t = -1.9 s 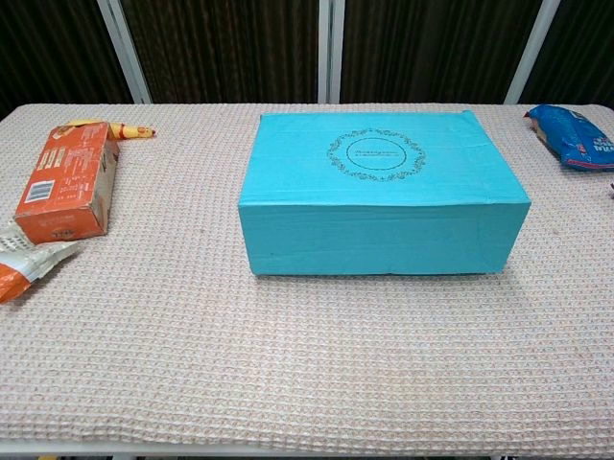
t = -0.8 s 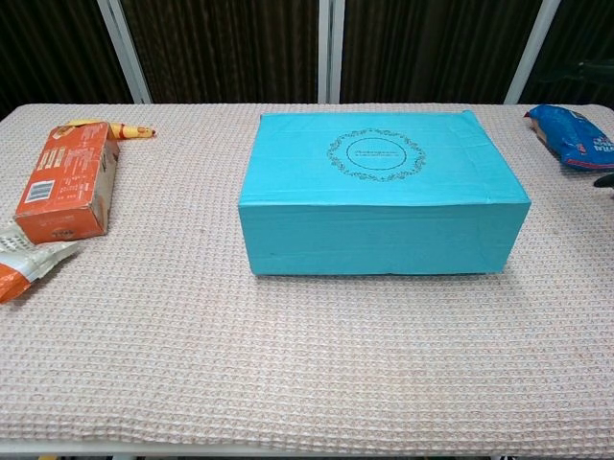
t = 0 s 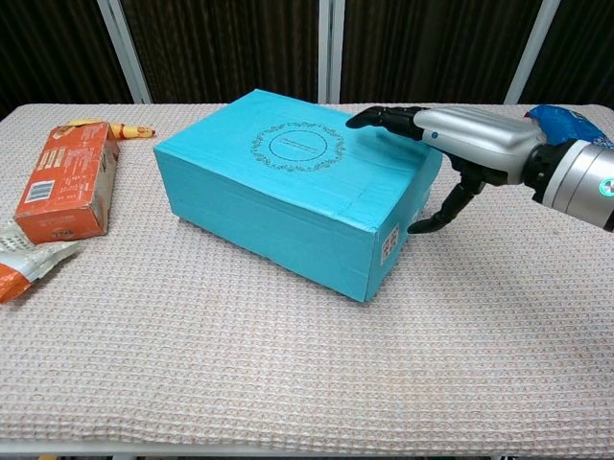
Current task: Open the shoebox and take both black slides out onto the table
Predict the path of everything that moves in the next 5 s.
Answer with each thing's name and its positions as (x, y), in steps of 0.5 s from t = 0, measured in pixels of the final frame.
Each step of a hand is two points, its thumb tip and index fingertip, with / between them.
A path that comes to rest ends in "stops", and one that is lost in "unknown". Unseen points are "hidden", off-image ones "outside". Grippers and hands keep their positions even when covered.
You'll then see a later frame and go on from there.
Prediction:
turquoise shoebox: (300, 189) (300, 189) (295, 182) (297, 160) (324, 151) (327, 166) (324, 173) stops
right robot hand: (408, 230)/(346, 124) (441, 217)/(377, 122) (416, 175)/(382, 136) (421, 125)/(414, 93) (459, 54)/(471, 65) (488, 26)/(506, 5) (443, 101)/(430, 33) (406, 148)/(381, 78) (384, 180)/(351, 109) (375, 193)/(339, 122) (346, 206)/(310, 140)

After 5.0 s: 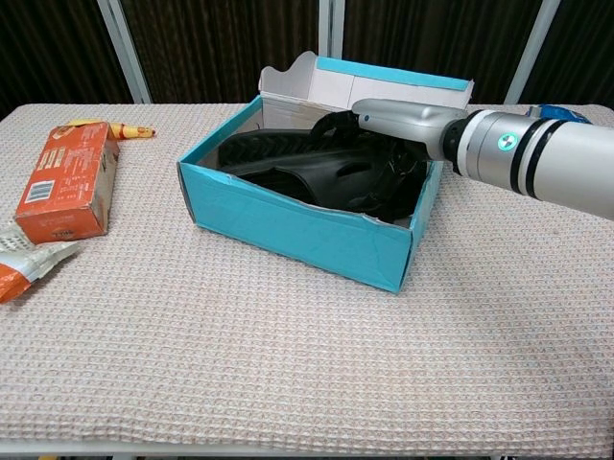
black slide: (320, 182) (313, 177) (345, 82) (502, 111) (555, 171) (541, 212) (533, 221) stops
black slide: (322, 169) (319, 169) (323, 170) (323, 170) (323, 170) (323, 170) (323, 170) (323, 170) (323, 170) (328, 165) (302, 57)
right robot hand: (346, 206)/(310, 140) (331, 192)/(305, 139) (369, 97)/(350, 34) outside (597, 189)/(587, 150) outside outside outside outside outside outside
left robot hand: outside outside outside outside outside outside outside (240, 135)/(285, 77) (277, 175)/(312, 126) (287, 168)/(311, 129) (236, 73)/(264, 19)

